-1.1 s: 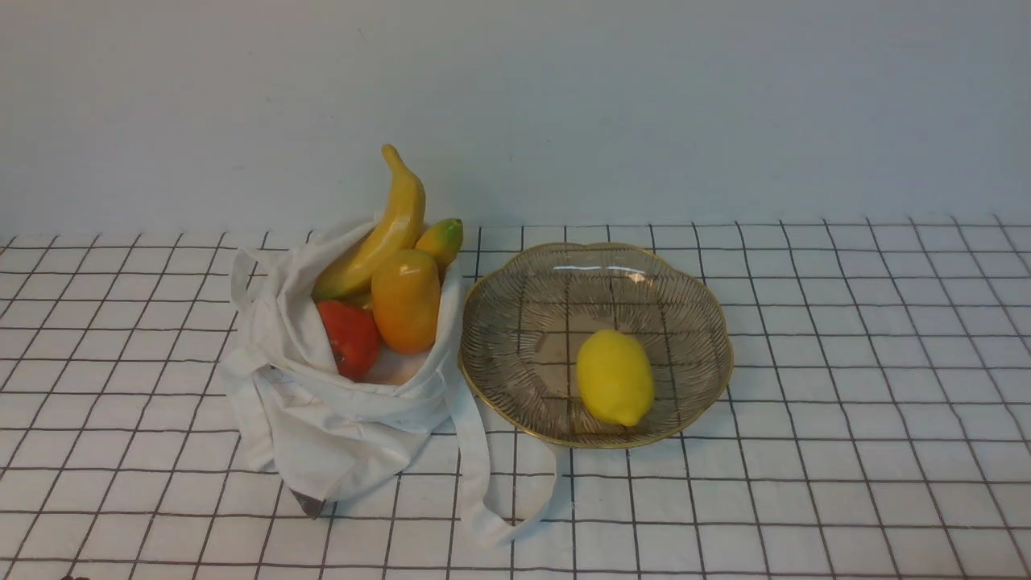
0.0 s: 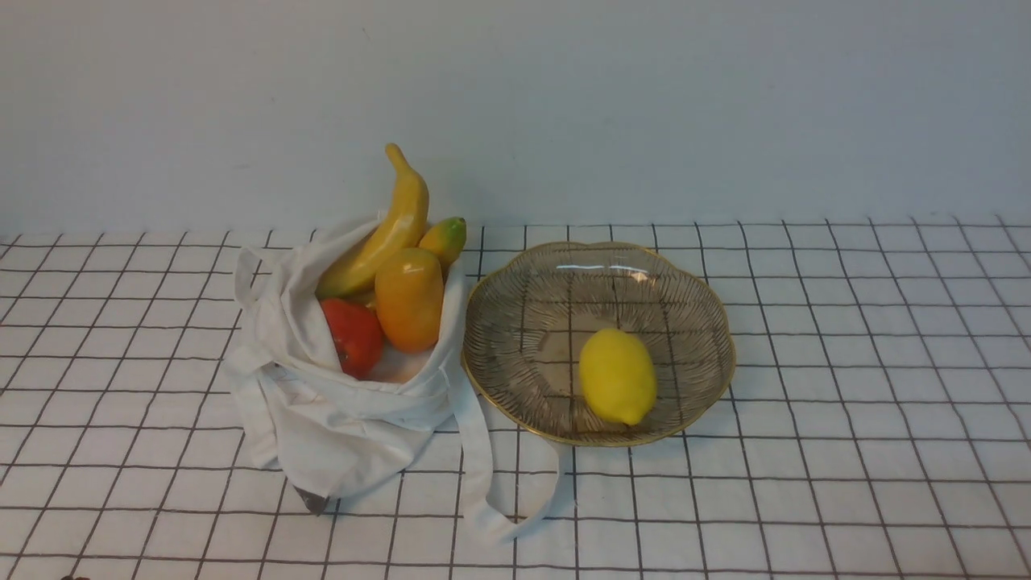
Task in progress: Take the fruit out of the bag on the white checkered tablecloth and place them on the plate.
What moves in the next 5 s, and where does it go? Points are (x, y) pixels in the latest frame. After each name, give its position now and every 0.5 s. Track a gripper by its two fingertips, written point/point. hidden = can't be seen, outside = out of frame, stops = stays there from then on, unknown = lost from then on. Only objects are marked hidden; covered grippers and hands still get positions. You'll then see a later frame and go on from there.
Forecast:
orange mango: (408, 300) (408, 300) (408, 300) (408, 300) (408, 300) (407, 301) (403, 294) (391, 224) (451, 284) (511, 343) (562, 361)
yellow lemon: (617, 377) (617, 377) (617, 377) (617, 377) (617, 377) (617, 377) (617, 377) (618, 377) (624, 374) (630, 371) (649, 373)
robot's left gripper: outside outside outside (309, 293)/(309, 293) (396, 257)/(402, 259) (379, 252)/(444, 278) (382, 271)/(429, 290) (396, 171)/(451, 200) (531, 280)/(579, 310) (470, 230)/(539, 259) (200, 42)/(200, 42)

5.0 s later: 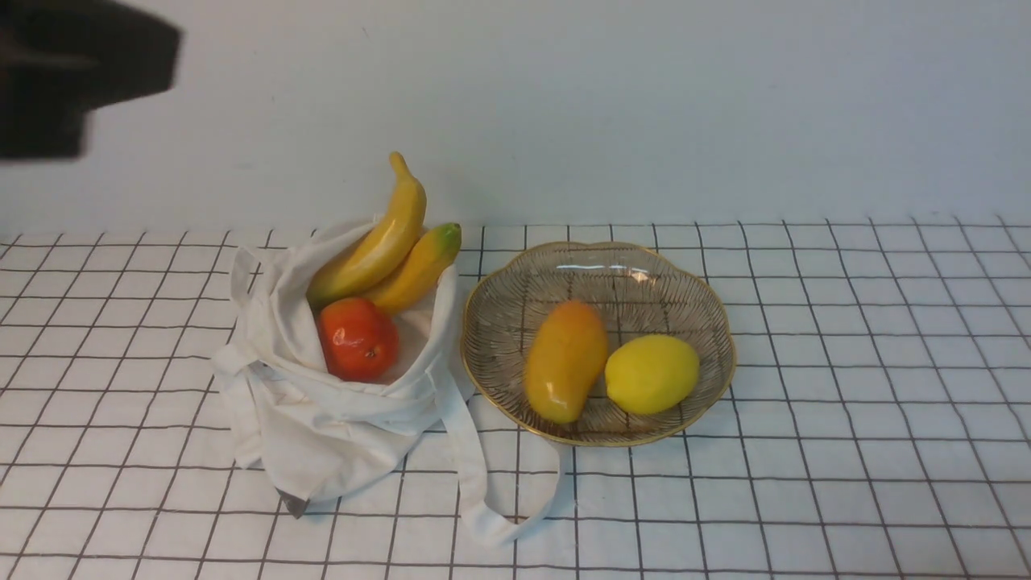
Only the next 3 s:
robot's left gripper: (156, 49)/(156, 49) outside (61, 452)/(61, 452) outside stops

